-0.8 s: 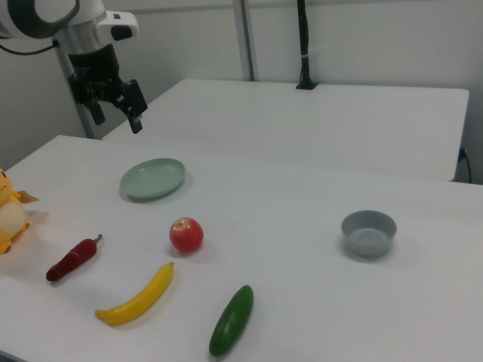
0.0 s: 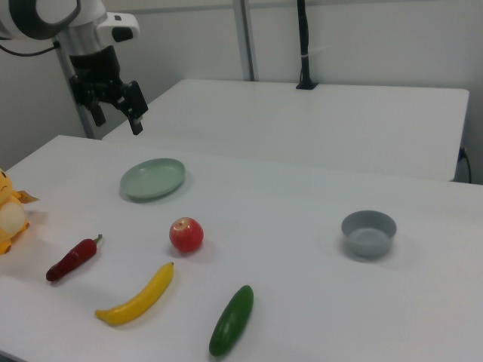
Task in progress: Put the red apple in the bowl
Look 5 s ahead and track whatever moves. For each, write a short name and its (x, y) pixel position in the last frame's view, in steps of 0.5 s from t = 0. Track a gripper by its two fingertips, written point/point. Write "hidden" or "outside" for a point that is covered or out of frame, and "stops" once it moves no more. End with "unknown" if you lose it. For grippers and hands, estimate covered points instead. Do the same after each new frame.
red apple: (186, 235) (186, 235) (186, 235) (186, 235) (186, 235) (187, 235) (187, 235) (193, 229) (209, 218) (254, 197) (298, 178)
gripper: (138, 133)/(104, 126) (149, 148)/(115, 141) (188, 172)/(155, 165) (199, 205)/(168, 198) (200, 226)/(169, 220) (197, 229)/(166, 224) (202, 236)/(171, 234) (202, 239)/(175, 238) (220, 222)/(193, 220) (260, 196)/(233, 190) (313, 184)/(286, 177)

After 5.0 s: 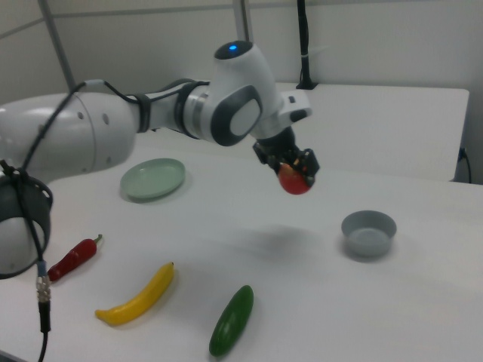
red apple: (296, 176) (328, 195) (360, 214) (363, 219) (365, 222) (366, 224) (370, 227) stops
gripper: (310, 184)/(283, 176) (358, 207)/(330, 198) (378, 220)/(349, 212) (379, 228)/(350, 220) (383, 227)/(354, 219) (384, 227)/(352, 219) (385, 225)/(352, 217) (372, 191)/(338, 185) (268, 143)/(236, 132) (166, 130)/(137, 118) (102, 151)/(72, 141)

